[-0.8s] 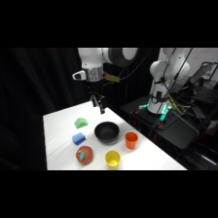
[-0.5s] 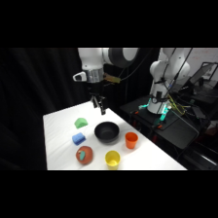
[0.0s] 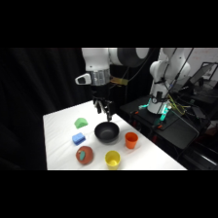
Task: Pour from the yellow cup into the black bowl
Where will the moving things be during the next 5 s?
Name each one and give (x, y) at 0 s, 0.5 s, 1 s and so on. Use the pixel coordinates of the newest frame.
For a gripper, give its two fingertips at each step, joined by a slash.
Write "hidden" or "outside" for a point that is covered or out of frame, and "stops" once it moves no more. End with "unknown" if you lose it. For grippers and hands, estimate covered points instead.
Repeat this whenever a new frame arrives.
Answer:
yellow cup: (113, 160) (113, 160) (113, 160) (113, 160) (113, 160) (113, 160) (113, 160) (113, 159) (112, 158) (106, 143) (106, 129)
black robot gripper: (99, 113)/(109, 121) (110, 124)/(125, 133) (124, 142)/(146, 155) (120, 156)/(143, 169) (113, 156)/(132, 168) (110, 155)/(126, 167) (111, 156)/(126, 167) (115, 159)/(121, 163) (115, 160)/(118, 162) (111, 145)/(112, 147) (110, 127)/(112, 129)

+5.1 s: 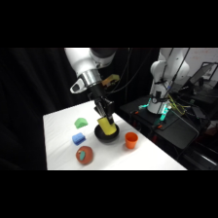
yellow cup: (107, 126) (114, 118) (116, 117) (112, 121) (104, 123) (100, 129) (103, 138) (105, 148) (107, 151) (109, 154) (110, 155)
black robot gripper: (110, 123)/(112, 124) (116, 113)/(118, 115) (117, 112)/(119, 113) (112, 115)/(114, 116) (105, 118)/(107, 119) (103, 126)/(105, 127) (106, 137)/(107, 139) (108, 149)/(110, 151) (109, 152)/(111, 154) (107, 151)/(114, 157) (105, 148)/(115, 157)

